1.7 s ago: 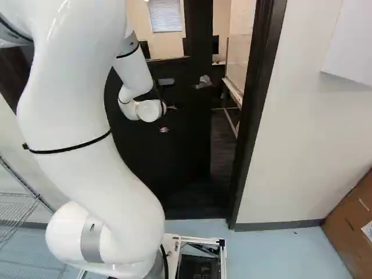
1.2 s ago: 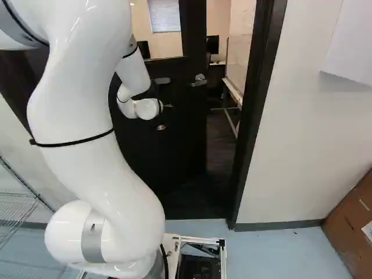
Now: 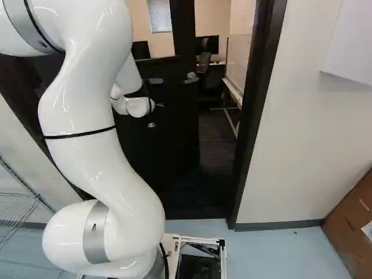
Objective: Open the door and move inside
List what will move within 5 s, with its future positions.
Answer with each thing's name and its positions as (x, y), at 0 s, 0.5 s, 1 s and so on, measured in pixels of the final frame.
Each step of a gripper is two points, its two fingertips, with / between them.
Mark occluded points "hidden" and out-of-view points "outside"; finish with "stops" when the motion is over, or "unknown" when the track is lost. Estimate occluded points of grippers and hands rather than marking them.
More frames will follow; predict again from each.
dark door with window: (126, 91) (123, 90) (120, 90) (116, 89) (112, 89) (108, 88) (103, 88) (97, 88) (90, 88) (87, 88) (85, 88)
black robot gripper: (139, 94)/(167, 95) (135, 94)/(163, 95) (130, 94)/(158, 95) (126, 93)/(153, 94) (120, 93)/(147, 94) (115, 92)/(141, 93) (110, 92)/(136, 93) (106, 92)/(132, 93) (105, 92)/(132, 93) (109, 92)/(135, 93) (113, 92)/(140, 93)

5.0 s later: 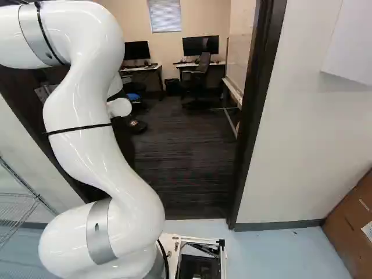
black robot gripper: (113, 92)/(140, 93) (120, 92)/(147, 93) (126, 92)/(154, 94) (132, 93)/(161, 95) (138, 95)/(168, 96) (146, 96)/(176, 98) (151, 98)/(182, 99) (153, 98)/(184, 99) (152, 99)/(184, 101) (150, 104)/(185, 105) (147, 113)/(185, 114)

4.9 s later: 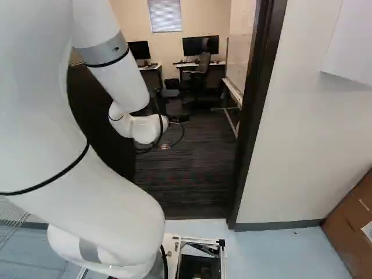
dark door with window: (87, 88) (87, 88) (87, 88) (88, 88) (87, 90) (85, 93) (79, 98) (71, 104) (63, 114) (57, 125) (52, 135)
black robot gripper: (148, 110)/(185, 112) (142, 121)/(185, 123) (138, 127)/(185, 128) stops

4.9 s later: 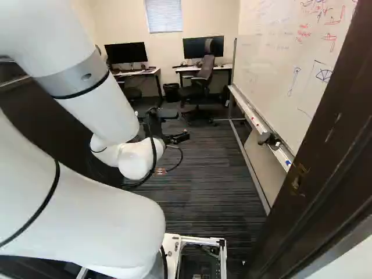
dark door with window: (53, 134) (50, 142) (46, 149) (40, 158) (34, 167) (27, 179) (18, 204) (13, 232) hidden hidden hidden

